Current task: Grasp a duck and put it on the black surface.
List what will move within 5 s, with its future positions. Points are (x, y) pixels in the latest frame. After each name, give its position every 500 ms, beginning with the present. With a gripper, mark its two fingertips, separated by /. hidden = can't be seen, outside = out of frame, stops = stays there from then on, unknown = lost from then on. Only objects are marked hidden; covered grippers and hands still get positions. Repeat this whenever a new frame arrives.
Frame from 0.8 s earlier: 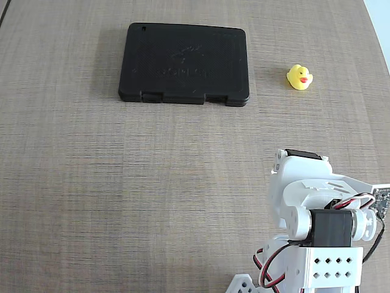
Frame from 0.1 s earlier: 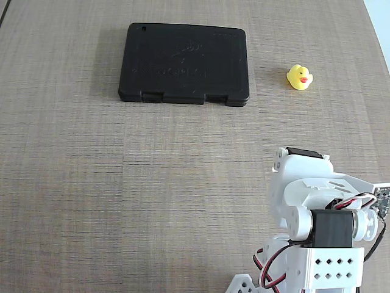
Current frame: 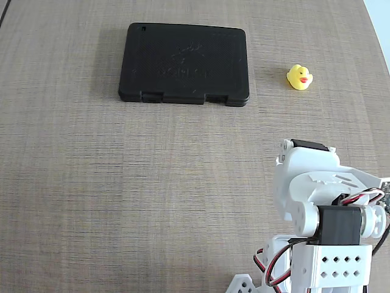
yellow rubber duck: (300, 78) (300, 78) (300, 78) (299, 80) (299, 82) (272, 76) (239, 67) (205, 59) (188, 59) (181, 57) (181, 56)
gripper: (283, 155)/(284, 154) (311, 102)/(321, 64) (303, 92)/(312, 60) (299, 93)/(306, 64) (297, 97)/(301, 82) (295, 93)/(297, 87) (253, 52)/(253, 45) (207, 67)/(206, 60) (186, 61)/(184, 53) (188, 68)/(184, 42) (251, 11)/outside

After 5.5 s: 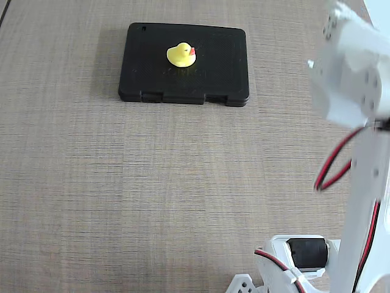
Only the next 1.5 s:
gripper: (313, 63)/(324, 30) (298, 142)/(299, 140) (290, 169)/(290, 169) (279, 178)/(279, 178)

